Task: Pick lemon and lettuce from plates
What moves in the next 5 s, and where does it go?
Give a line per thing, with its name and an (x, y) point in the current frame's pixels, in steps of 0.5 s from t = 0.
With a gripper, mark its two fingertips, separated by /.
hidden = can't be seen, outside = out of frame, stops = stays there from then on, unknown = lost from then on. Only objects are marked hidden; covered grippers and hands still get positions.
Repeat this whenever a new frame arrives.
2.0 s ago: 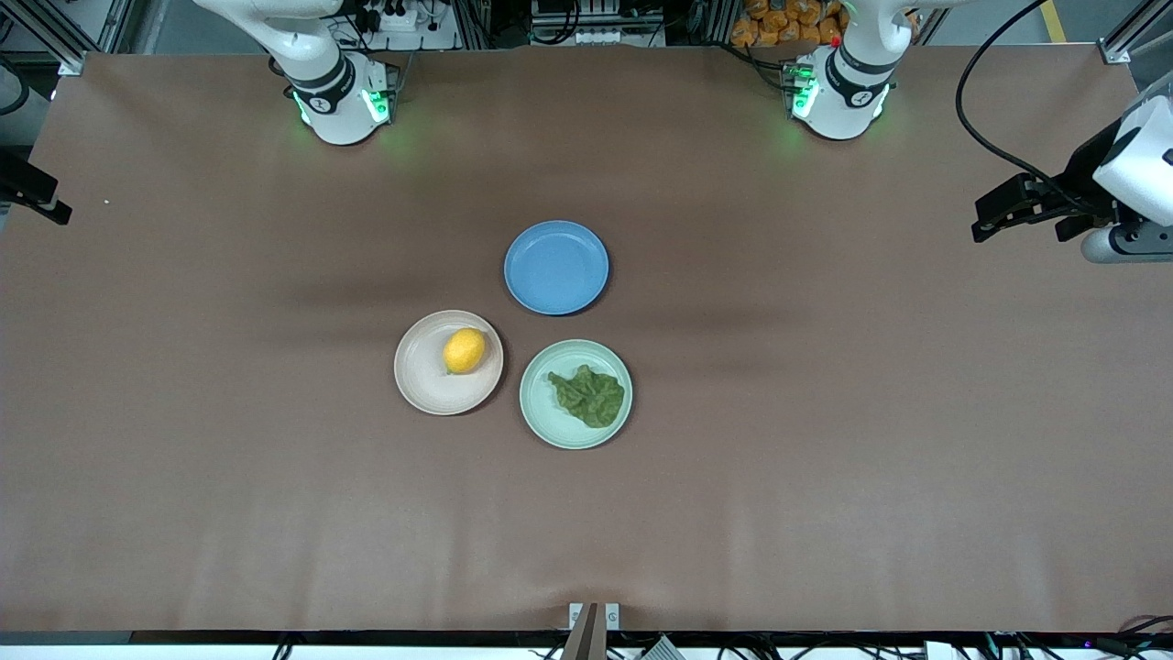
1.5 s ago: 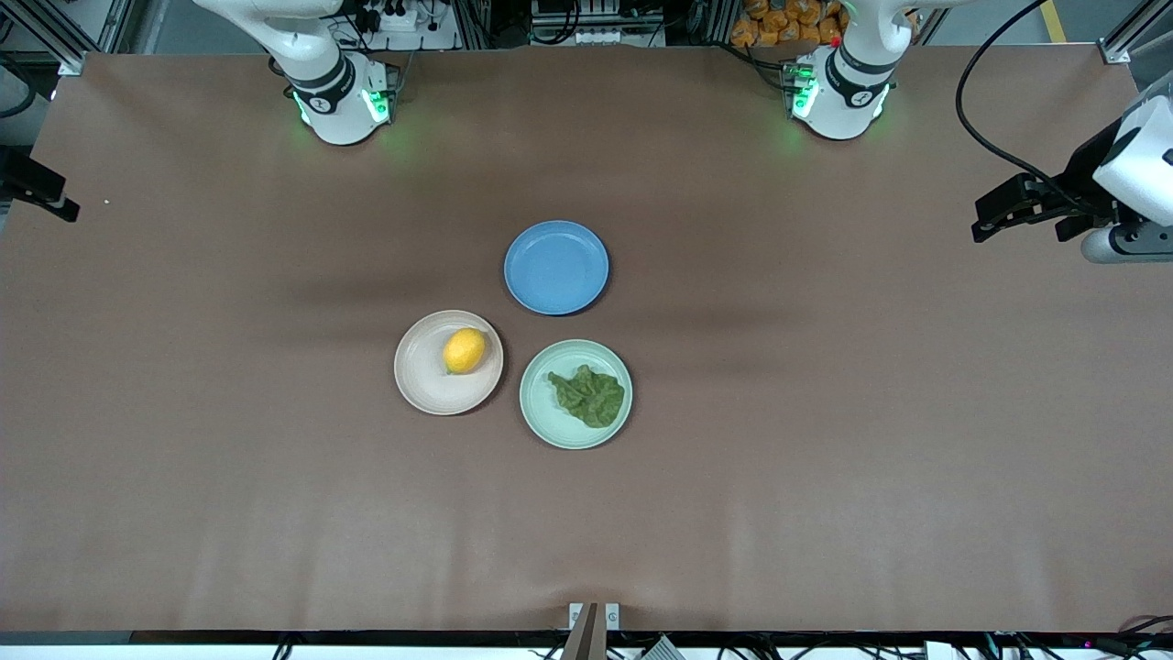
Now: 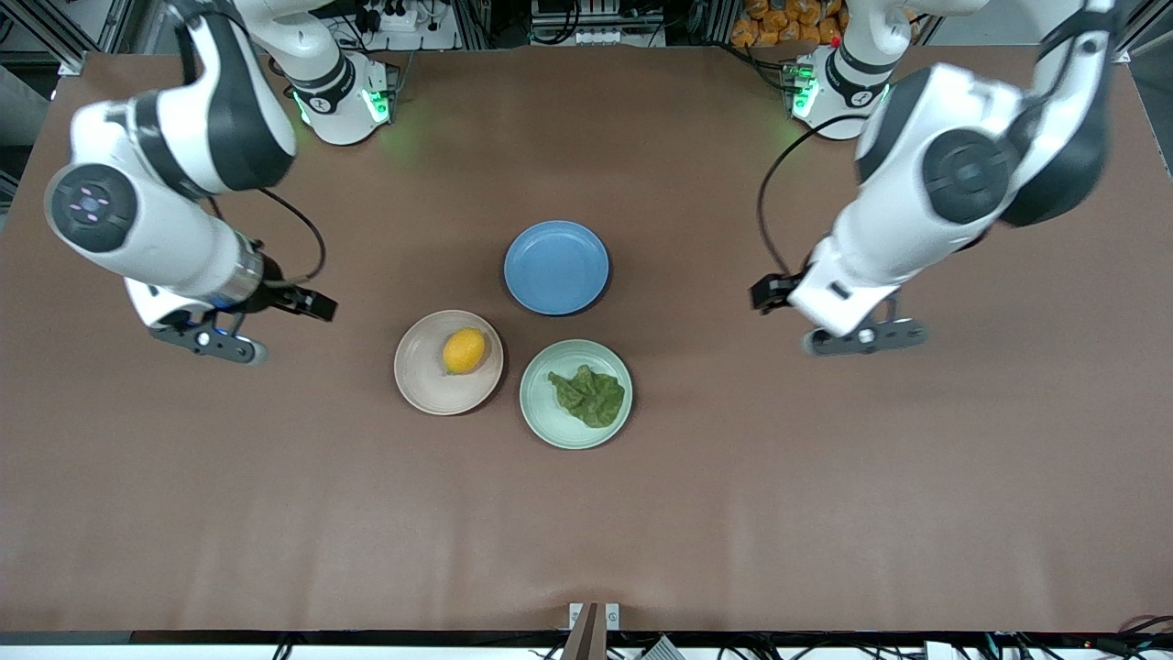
yellow lemon: (466, 350) (466, 350) (466, 350) (466, 350) (466, 350) (466, 350) (466, 353) (448, 357) (379, 348) (292, 335) (246, 335)
robot's left gripper: (764, 310)/(828, 303) (694, 341)/(751, 331) (628, 359)/(678, 346) (594, 379)/(640, 362) (573, 395)/(614, 375) (566, 399)/(606, 379) (564, 398)/(603, 379) (565, 400)/(604, 381) (570, 399)/(596, 387) (574, 397)/(590, 389) (580, 395)/(582, 394)
robot's right gripper: (269, 298)/(327, 315) (321, 317)/(367, 347) (379, 332)/(417, 367) (437, 340)/(474, 372) (439, 349)/(478, 376) (444, 345)/(482, 371) (456, 340)/(487, 359) (447, 345)/(476, 362) (363, 337)/(398, 350) (275, 328)/(312, 332) (221, 328)/(258, 325)

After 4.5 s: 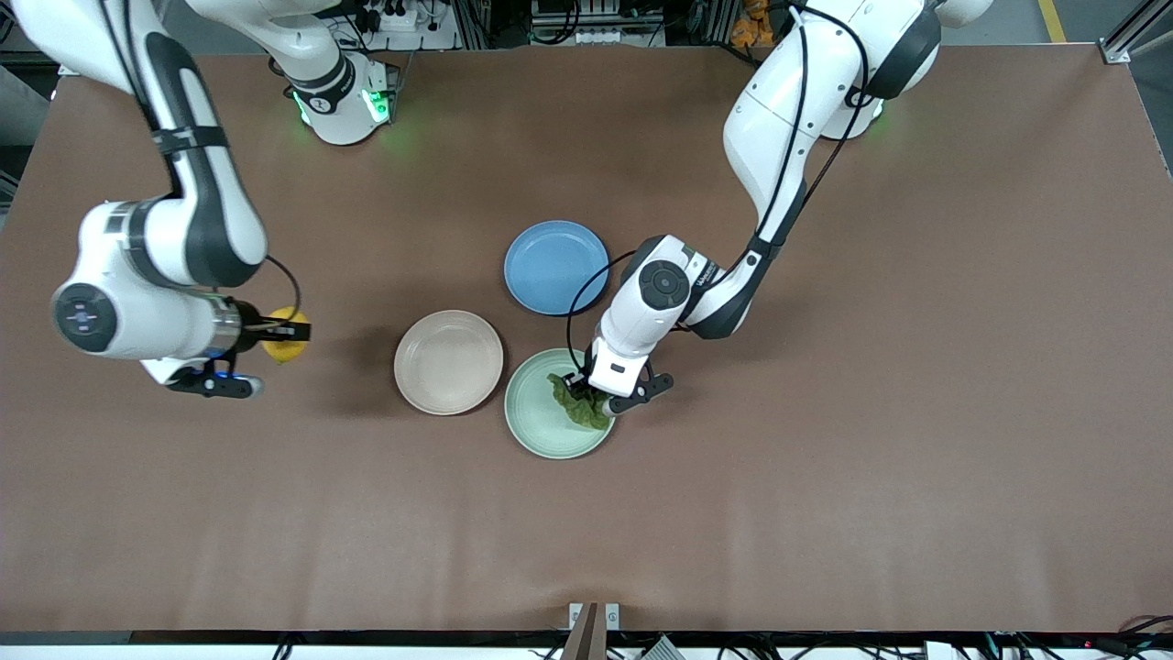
yellow lemon: (284, 334) (242, 335) (243, 334) (249, 334) stops
green lettuce leaf: (585, 400) (586, 400) (595, 403) (615, 405) (667, 402) (727, 393) (792, 381) (828, 372) (839, 376) (842, 385) (844, 385)
robot's left gripper: (574, 397)/(589, 390) (580, 395)/(581, 394) (583, 395)/(584, 394) (606, 396)/(607, 395) (657, 395)/(658, 395) (727, 384)/(728, 384) (797, 372)/(798, 372) (838, 364)/(839, 364) (847, 364)/(848, 364) (839, 369)/(867, 370) (834, 373)/(887, 375)
robot's right gripper: (269, 328)/(306, 331) (221, 329)/(258, 326) (219, 331)/(253, 325) (235, 336)/(269, 331) (241, 335)/(275, 330) (213, 332)/(259, 328) (173, 296)/(222, 294) (130, 264)/(181, 259) outside/(71, 257) outside/(67, 259) (25, 247)/(106, 247)

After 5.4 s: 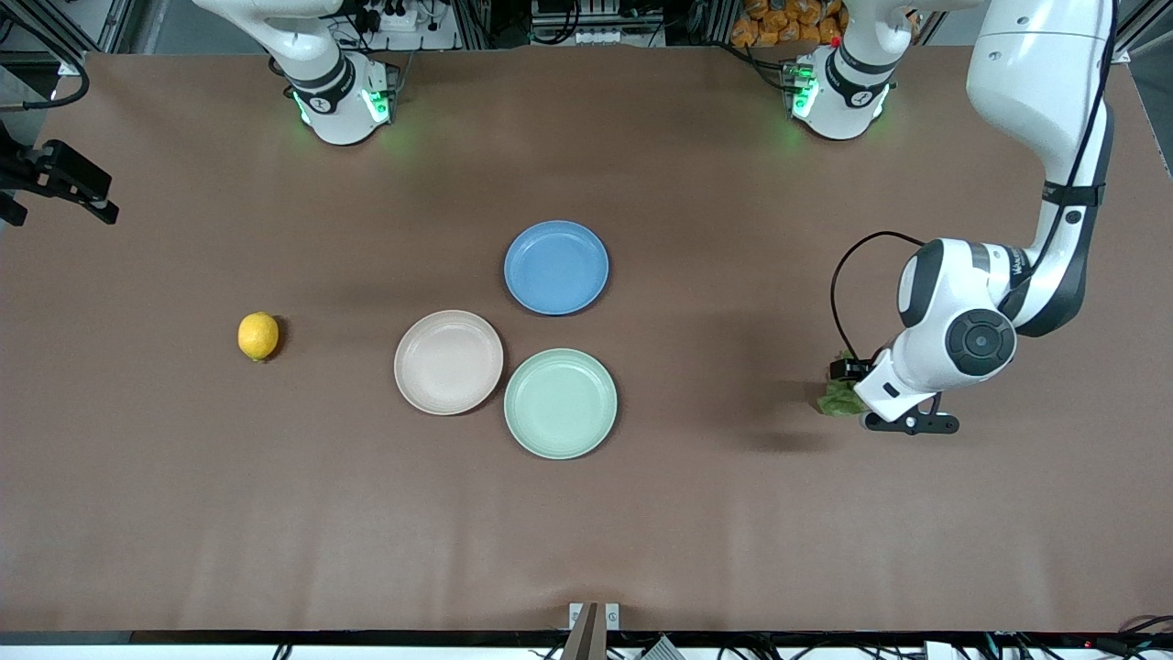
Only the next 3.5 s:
robot's left gripper: (844, 377)/(898, 379) (858, 377)/(915, 379) (872, 362)/(932, 363) (887, 340)/(949, 340) (915, 303)/(984, 303) (952, 263)/(1026, 263) (968, 233)/(1046, 233) (983, 236)/(1059, 233)

